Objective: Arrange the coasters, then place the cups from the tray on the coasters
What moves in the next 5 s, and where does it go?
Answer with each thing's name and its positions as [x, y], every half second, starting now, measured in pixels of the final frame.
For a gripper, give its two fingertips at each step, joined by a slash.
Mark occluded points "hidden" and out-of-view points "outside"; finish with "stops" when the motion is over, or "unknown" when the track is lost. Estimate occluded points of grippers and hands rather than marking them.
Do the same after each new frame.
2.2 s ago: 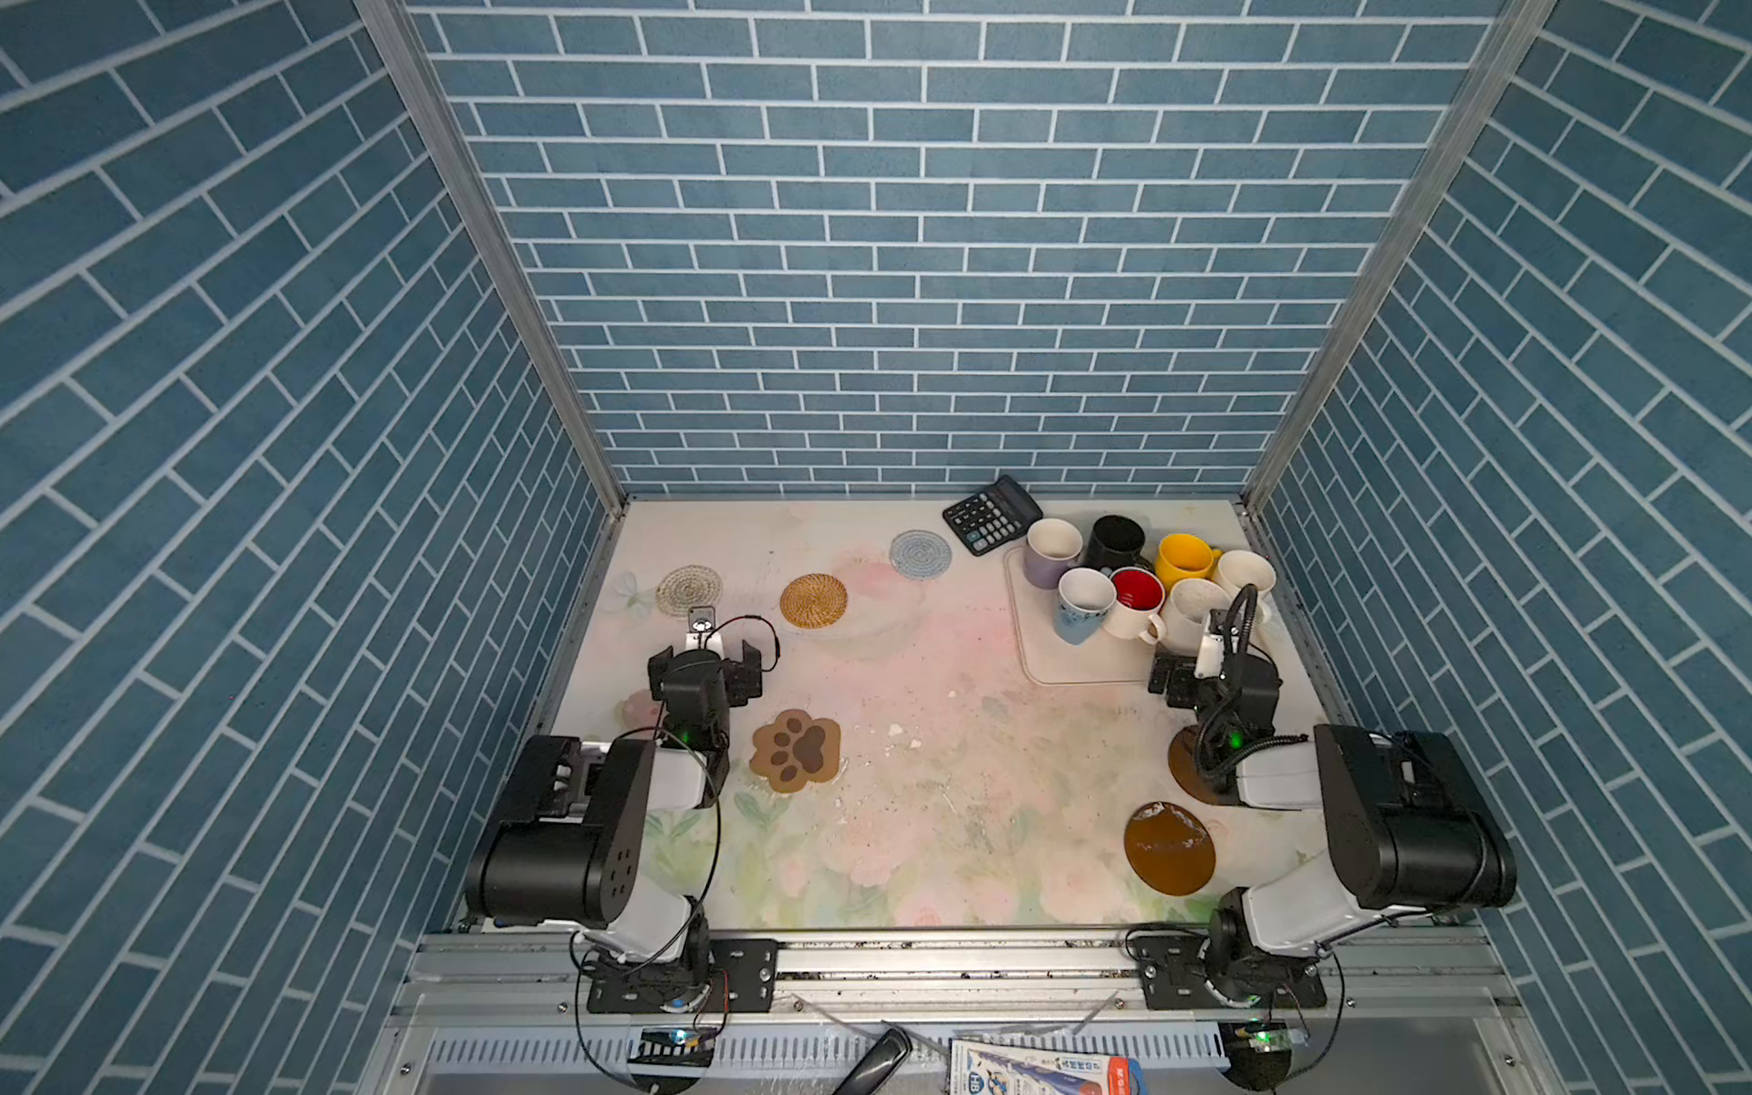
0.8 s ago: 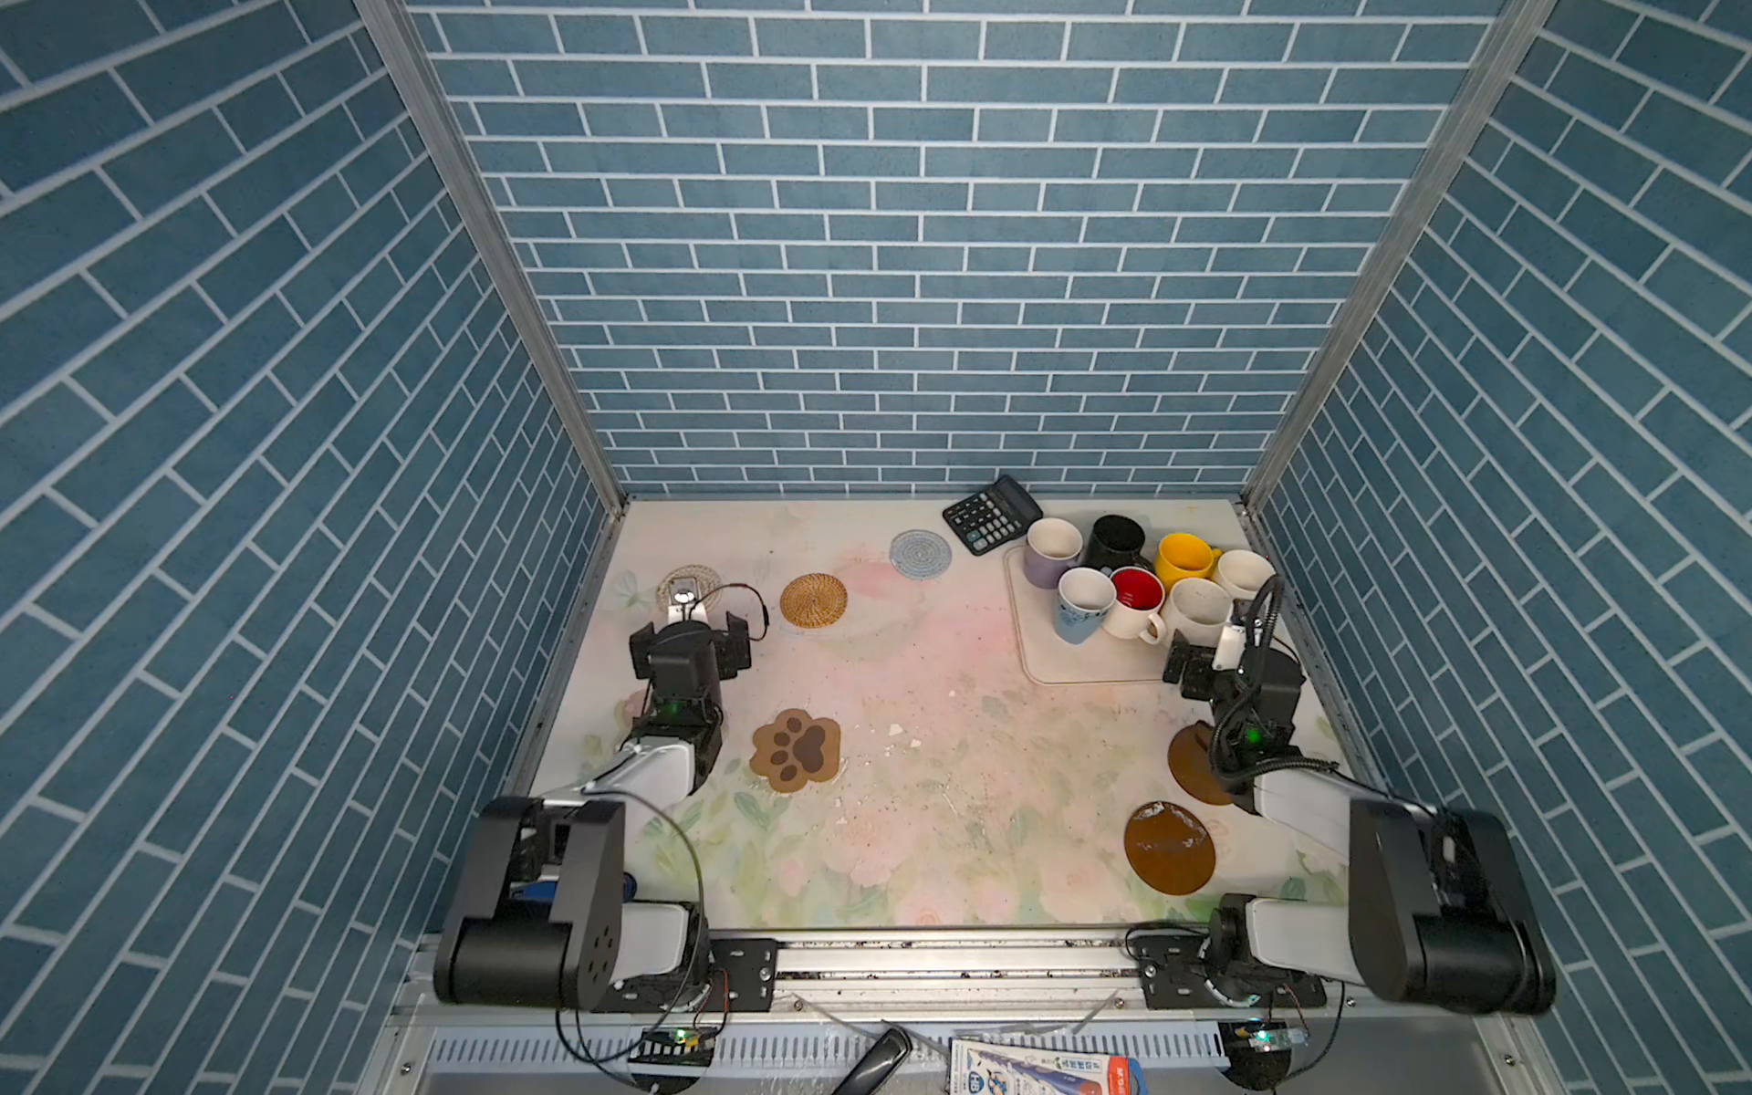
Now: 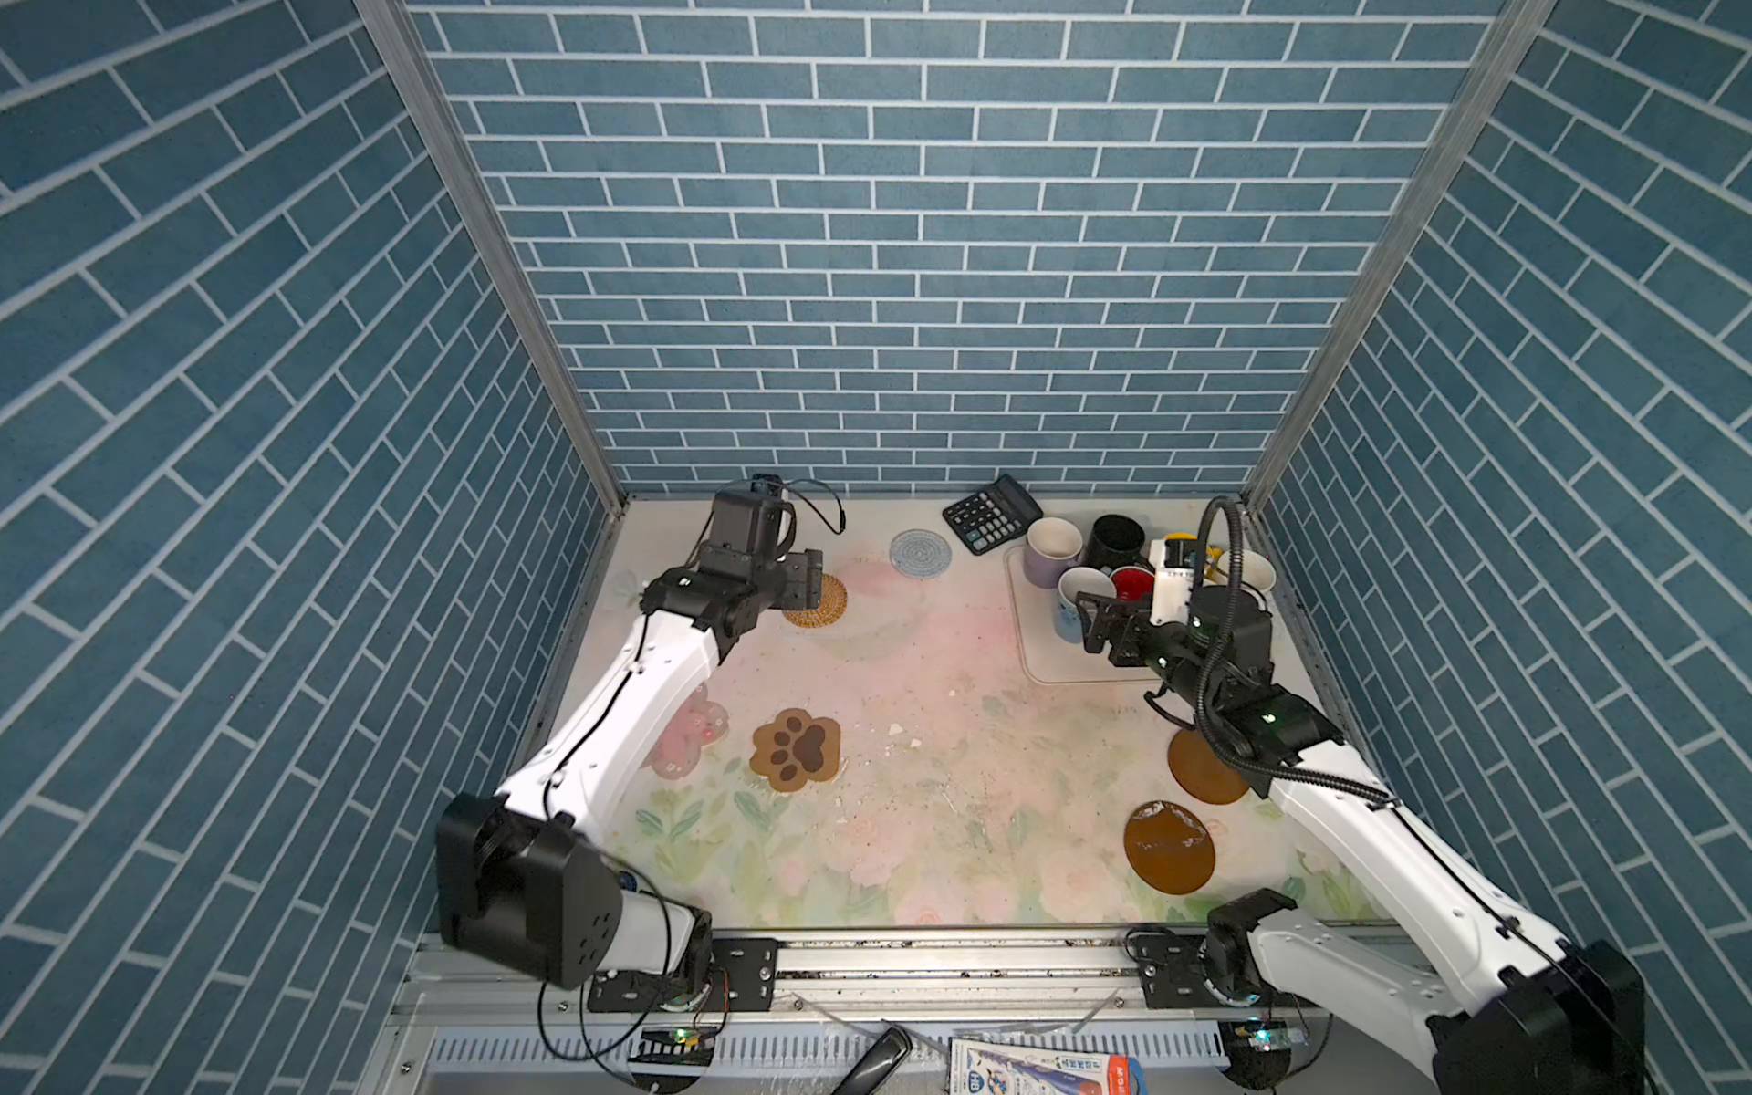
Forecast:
tan woven round coaster: [813, 600] [813, 600] [811, 600] [808, 589] [804, 576] stops
robot's left gripper: [755, 565]/[814, 569] [807, 574]/[833, 577] [823, 588]/[824, 588] [822, 586]/[823, 586] [811, 562]/[812, 562] [799, 553]/[816, 552] [794, 488]/[842, 488] [839, 530]/[903, 521] [851, 538]/[862, 536] [801, 561]/[802, 560] [808, 562]/[809, 562]
robot's right gripper: [1081, 596]/[1141, 599] [1028, 580]/[1082, 582] [1012, 590]/[1063, 590] [1012, 590]/[1064, 591] [1016, 585]/[1069, 586] [1009, 584]/[1065, 582] [1038, 575]/[1099, 572] [1073, 619]/[1140, 618] [1061, 624]/[1128, 625] [1017, 623]/[1076, 621] [1002, 616]/[1059, 613]

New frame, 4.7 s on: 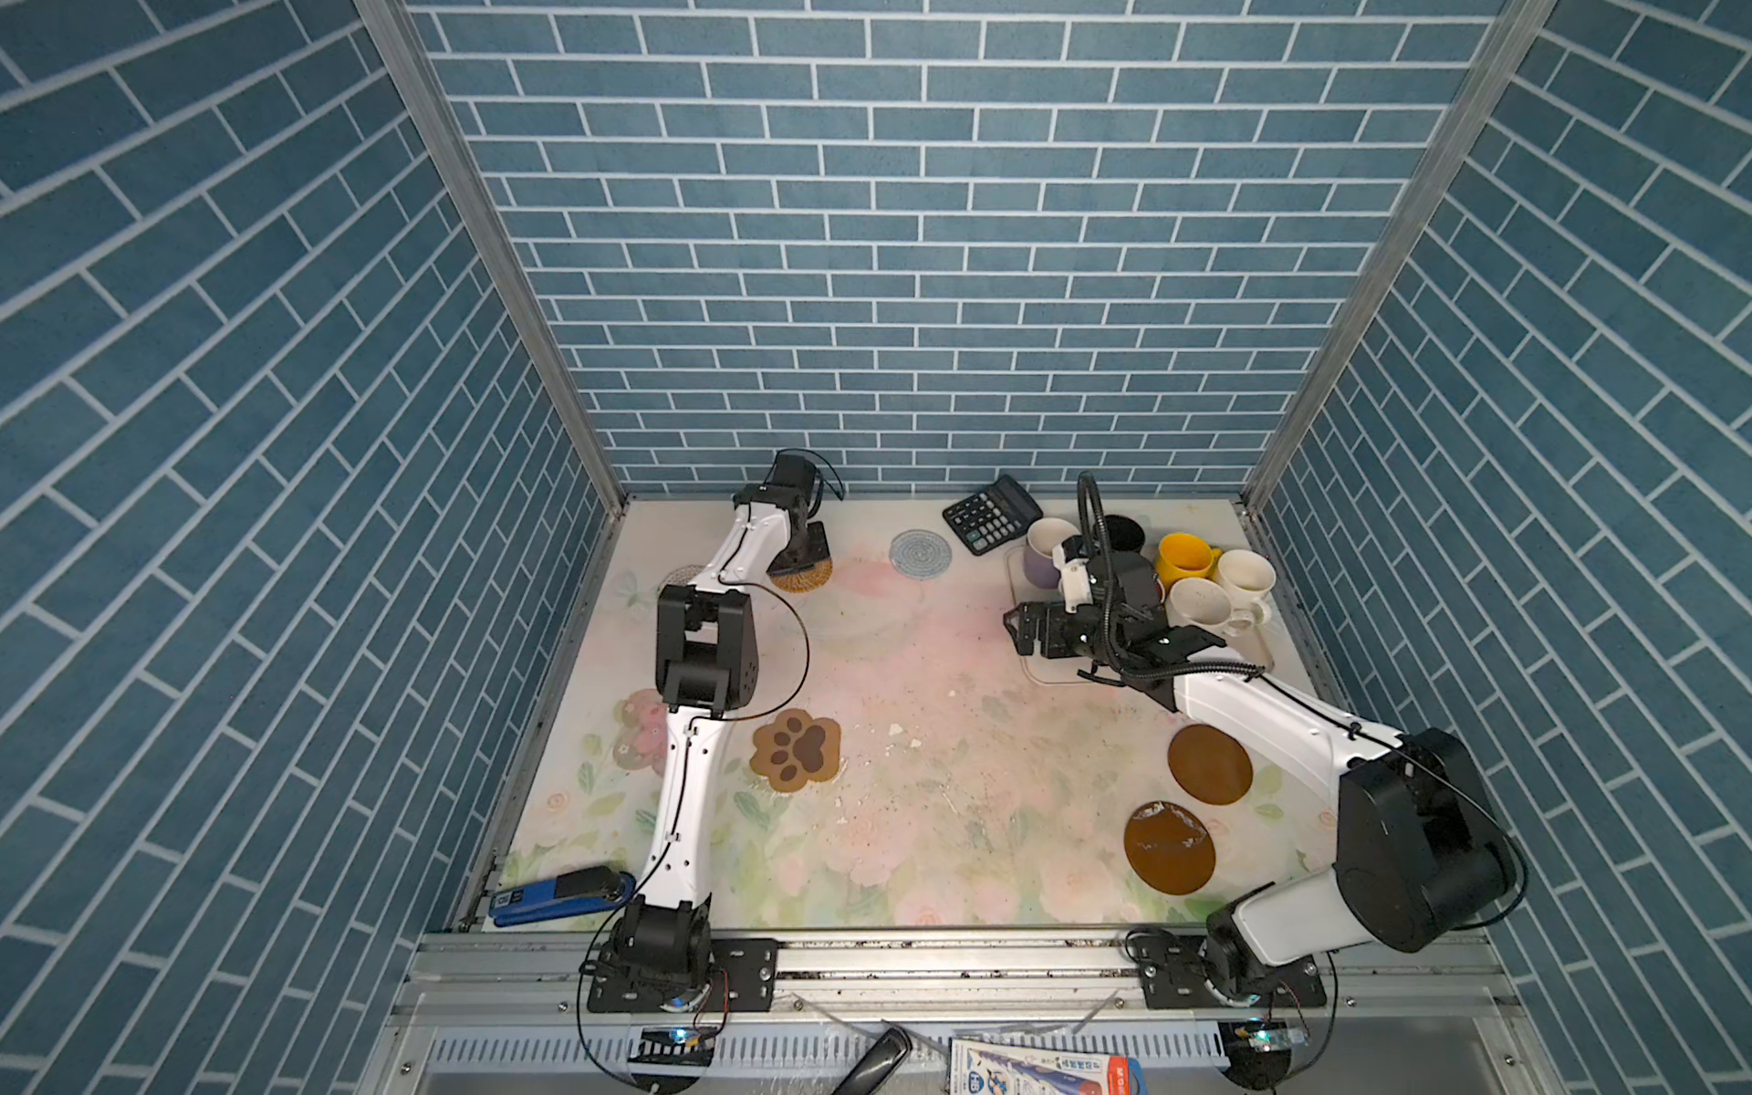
robot's left gripper: [803, 565]/[804, 565] [816, 561]/[817, 561] [827, 563]/[838, 560] [863, 530]/[898, 523] [917, 529]/[933, 525] [923, 544]/[924, 544] [914, 557]/[915, 557] [906, 562]/[909, 561] [876, 535]/[916, 528] [796, 550]/[857, 540] [675, 588]/[750, 569]
robot's right gripper: [1007, 618]/[1064, 616] [1002, 616]/[1058, 613] [1002, 614]/[1058, 611] [1011, 587]/[1069, 585] [1027, 590]/[1087, 587] [1019, 600]/[1079, 597] [1015, 603]/[1074, 603] [1013, 605]/[1073, 604] [1016, 629]/[1078, 623] [974, 685]/[1037, 657] [823, 734]/[876, 690]

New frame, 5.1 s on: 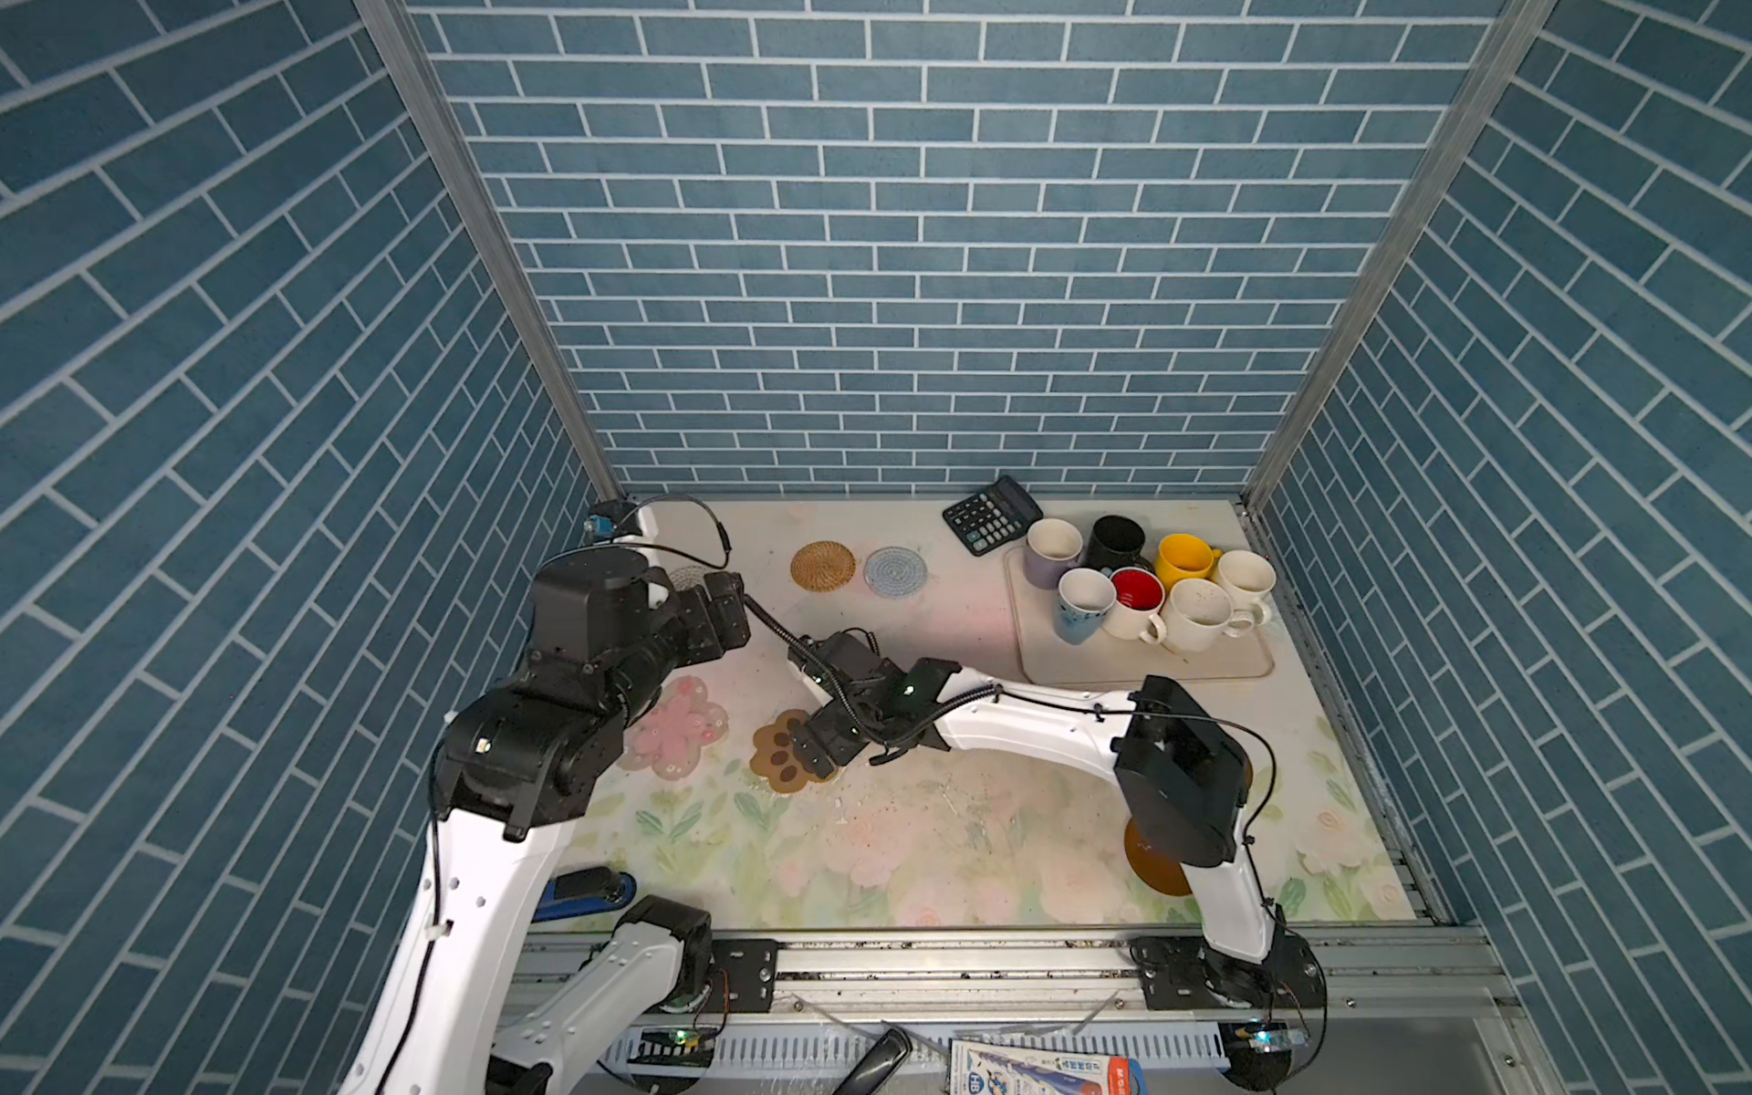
brown paw-shaped coaster: [797, 750] [796, 750] [792, 756] [791, 758] [791, 758] [791, 758] [797, 753] [838, 709] [883, 664] [900, 645] [901, 643]
robot's left gripper: [662, 597]/[741, 580] [662, 597]/[742, 584] [682, 594]/[760, 584] [692, 584]/[769, 573] [688, 587]/[767, 576] [693, 595]/[772, 584] [698, 595]/[776, 584] [707, 599]/[784, 588] stops
robot's right gripper: [799, 746]/[850, 700] [756, 768]/[804, 719] [748, 776]/[796, 725] [749, 788]/[794, 733] [742, 812]/[786, 751] [765, 778]/[808, 728] [768, 776]/[811, 727] [815, 723]/[857, 691] [854, 676]/[898, 654] [870, 647]/[913, 629] [868, 646]/[912, 628]

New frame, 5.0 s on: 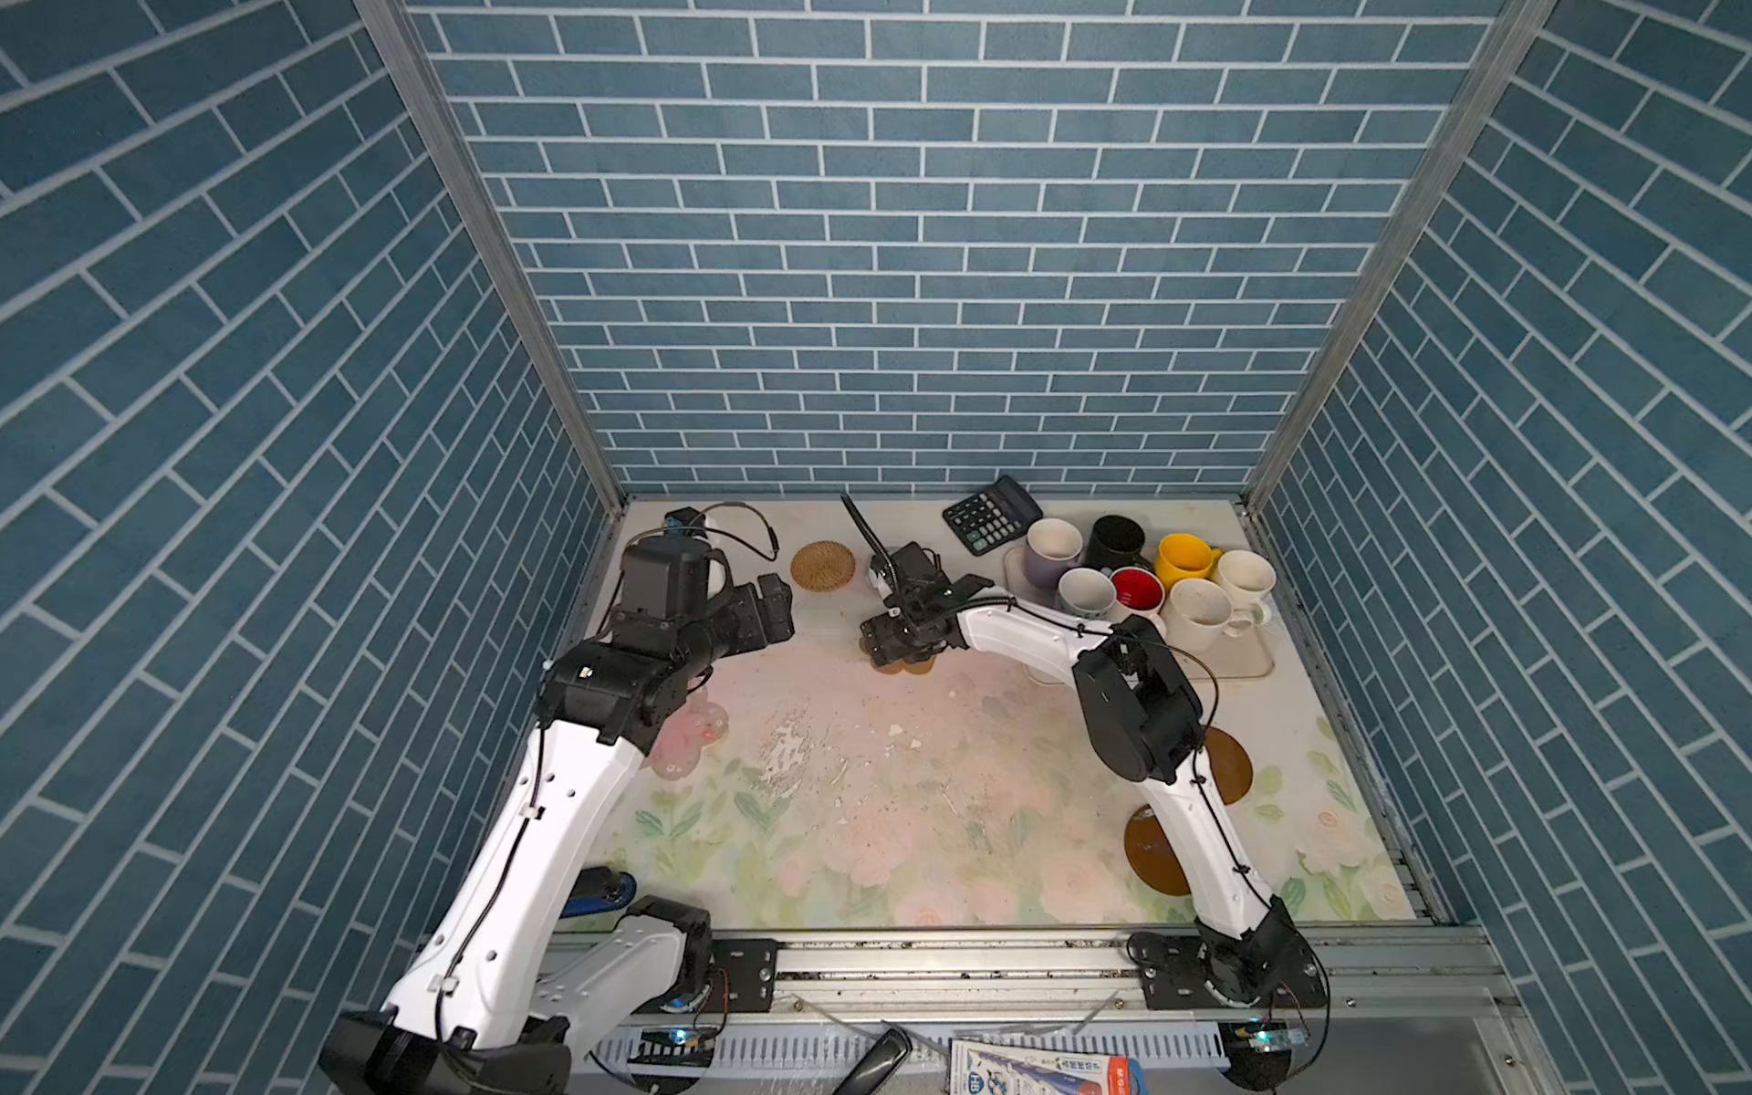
cream speckled round coaster: hidden hidden hidden [687, 589] [687, 589] [687, 589] [692, 595] [715, 617] [756, 641] [802, 643] [818, 638]
robot's left gripper: [718, 607]/[789, 591] [682, 601]/[759, 581] [691, 587]/[759, 566] [681, 586]/[724, 569] [676, 595]/[686, 590] [675, 579]/[676, 578] [682, 584]/[684, 583] [707, 611]/[708, 610] [753, 633]/[754, 633] [802, 634]/[803, 633] [819, 625]/[820, 624]
robot's right gripper: [868, 646]/[912, 628] [868, 630]/[917, 611] [910, 629]/[965, 602] [992, 655]/[1052, 629] [974, 653]/[1029, 639] [969, 671]/[1022, 659] [970, 670]/[1024, 658] [979, 669]/[1035, 658] [991, 663]/[1047, 655] stops

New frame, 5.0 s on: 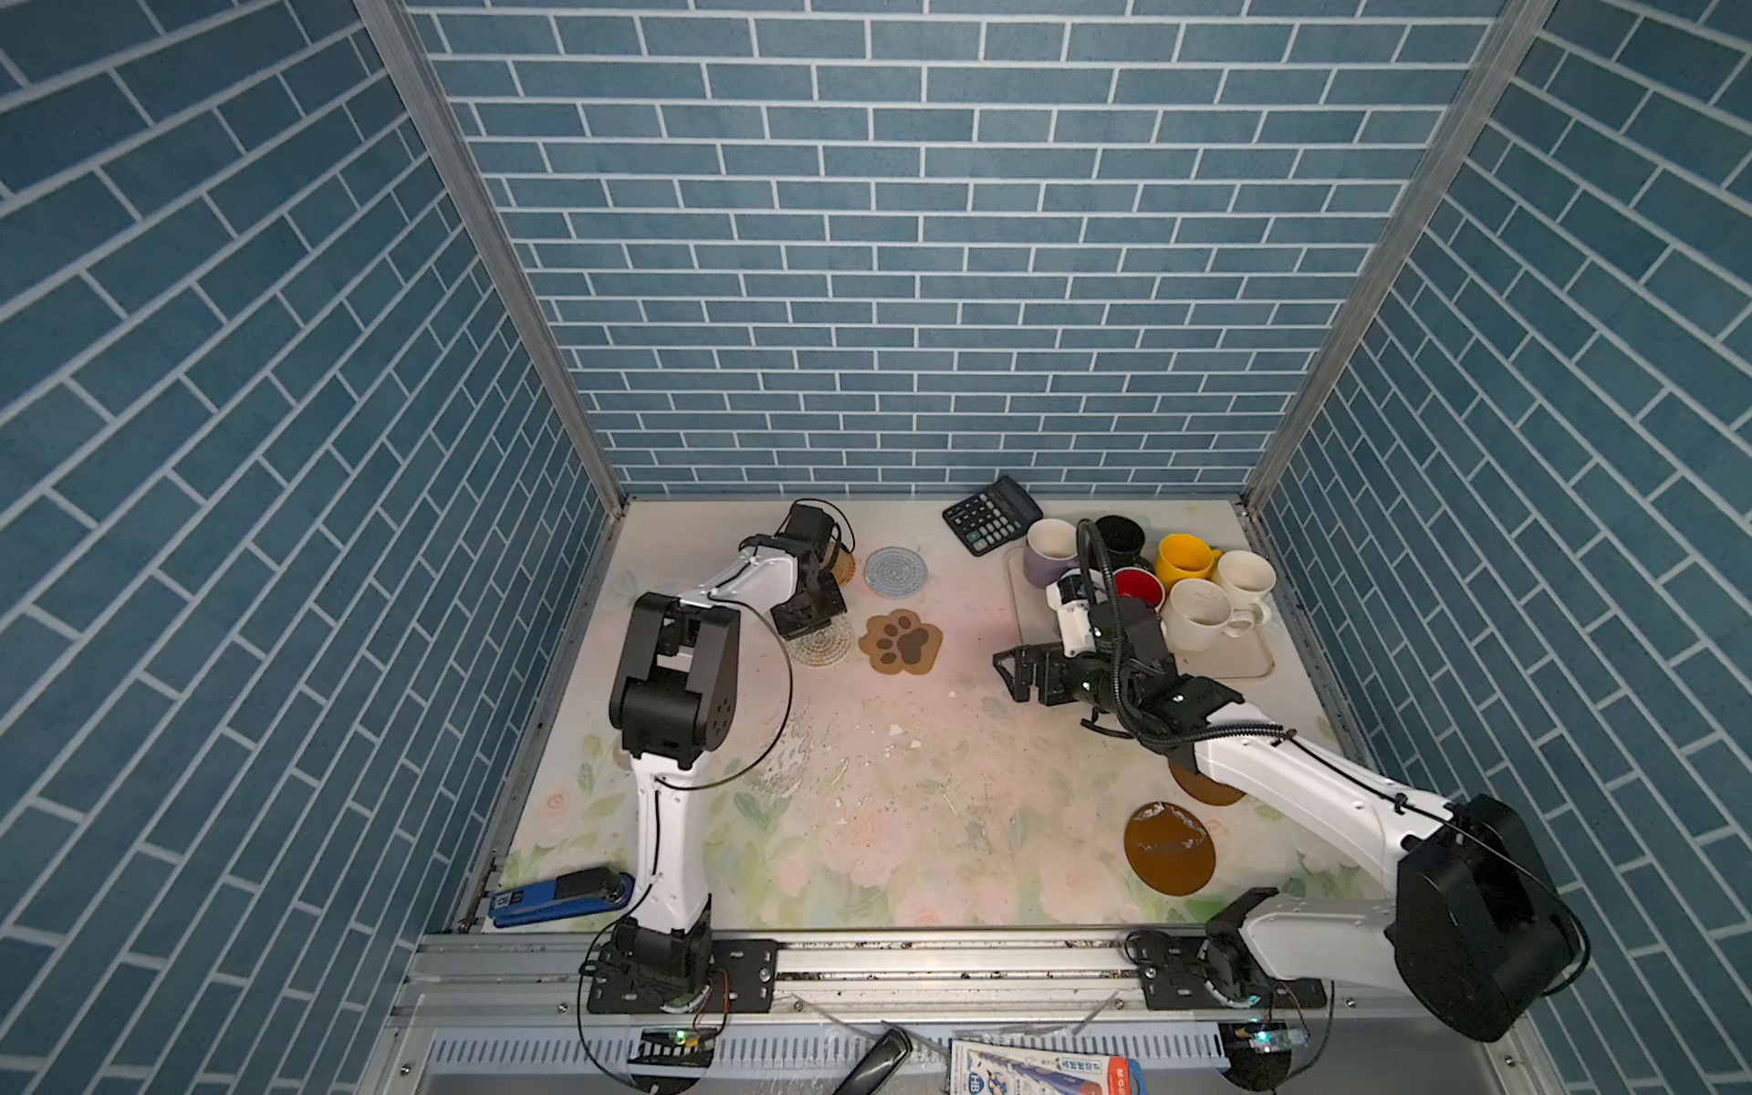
pink flower-shaped coaster: hidden hidden [671, 725] [671, 725] [671, 725] [671, 725] [673, 727] [691, 738] [720, 758] stops
robot's left gripper: [819, 624]/[820, 623] [796, 610]/[830, 598] [694, 596]/[743, 573] [623, 691]/[678, 653] [612, 706]/[659, 677] [610, 707]/[655, 680] [619, 704]/[659, 680] [650, 707]/[690, 687] [700, 711]/[740, 691] [669, 746]/[721, 718] [660, 780]/[712, 749]
robot's right gripper: [997, 658]/[1053, 653] [995, 659]/[1050, 653] [980, 663]/[1029, 655] stops

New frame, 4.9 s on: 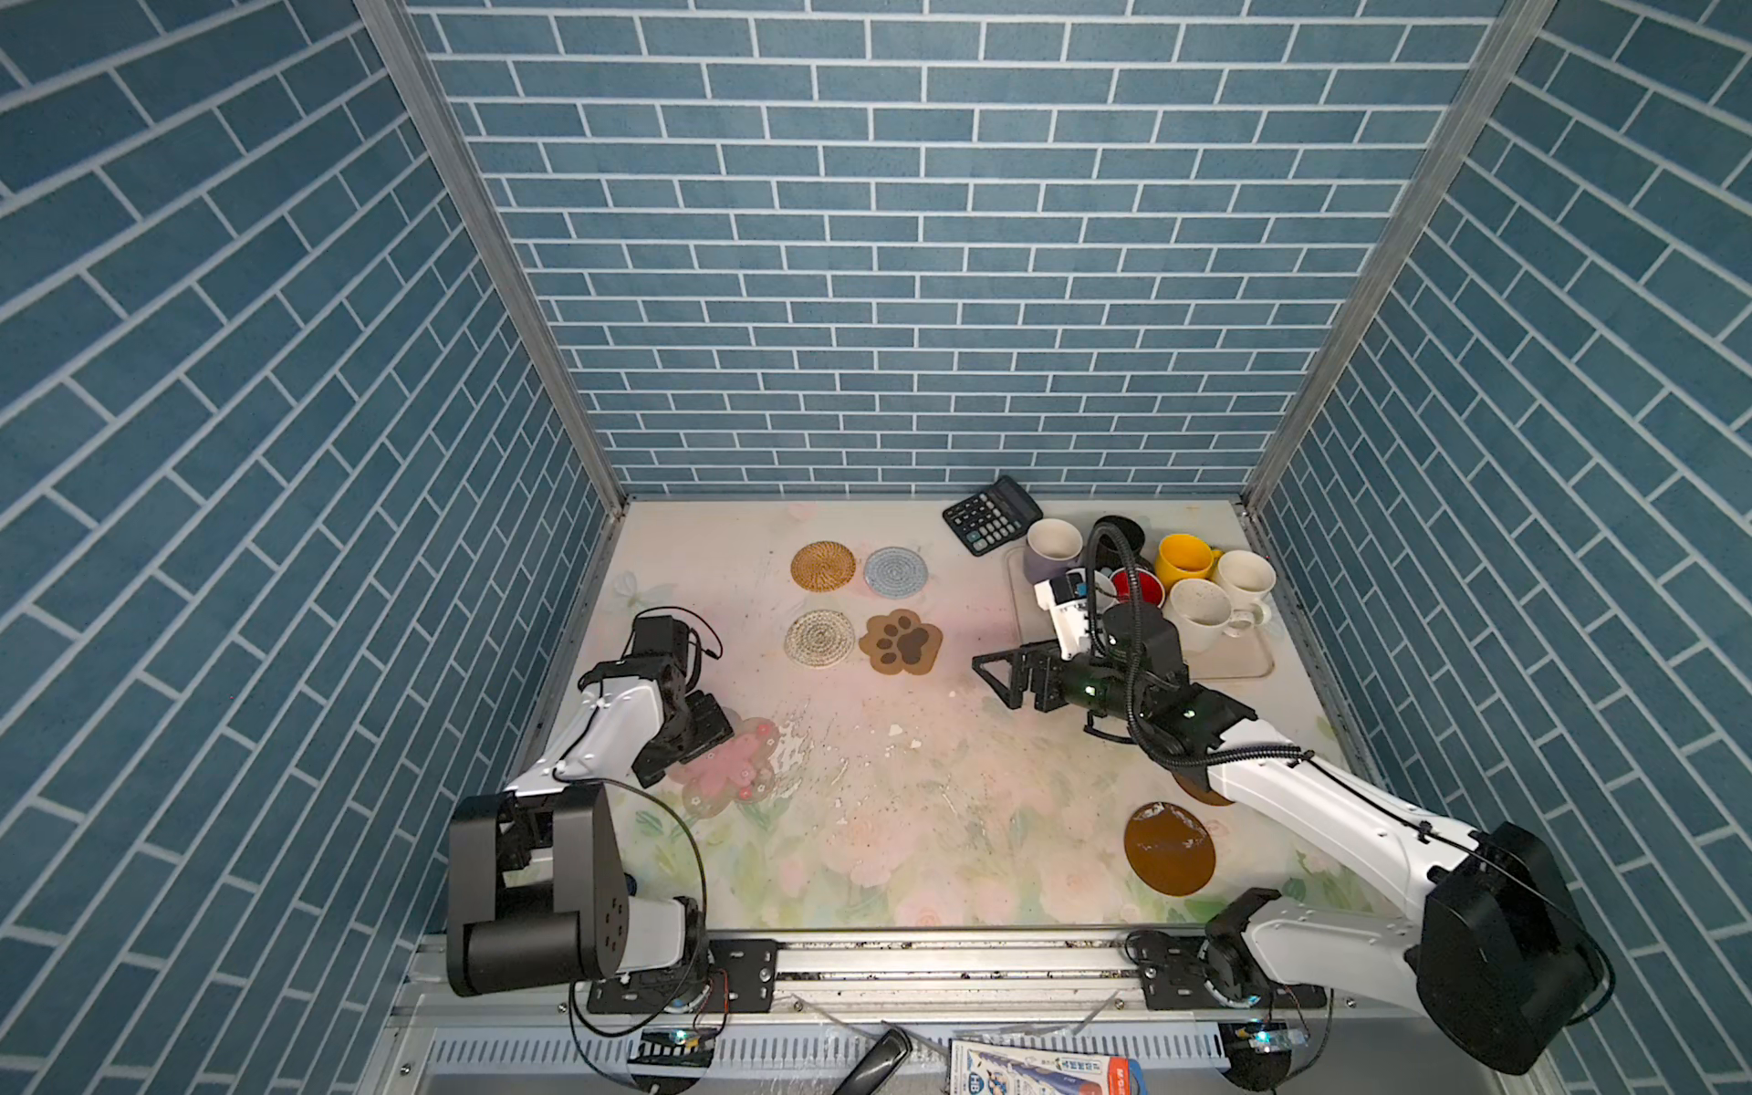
pink flower-shaped coaster: [723, 758] [723, 758] [745, 753] [788, 745] [808, 742] [811, 742] stops
robot's left gripper: [665, 770]/[716, 739] [668, 778]/[716, 747] [690, 768]/[732, 741] [738, 750]/[779, 727] [759, 733]/[801, 711] [746, 730]/[795, 710] [757, 786]/[809, 770] [766, 779]/[817, 763] [768, 770]/[821, 754] [787, 695]/[857, 684] [848, 681]/[914, 678]
robot's right gripper: [976, 661]/[1020, 651] [976, 661]/[1020, 651] [976, 661]/[1020, 651] [974, 662]/[1019, 653] [974, 662]/[1018, 652] [974, 662]/[1018, 653] [973, 663]/[1018, 654] [971, 671]/[1017, 662] [972, 675]/[1020, 667] [1024, 698]/[1087, 698] [1117, 772]/[1192, 796]

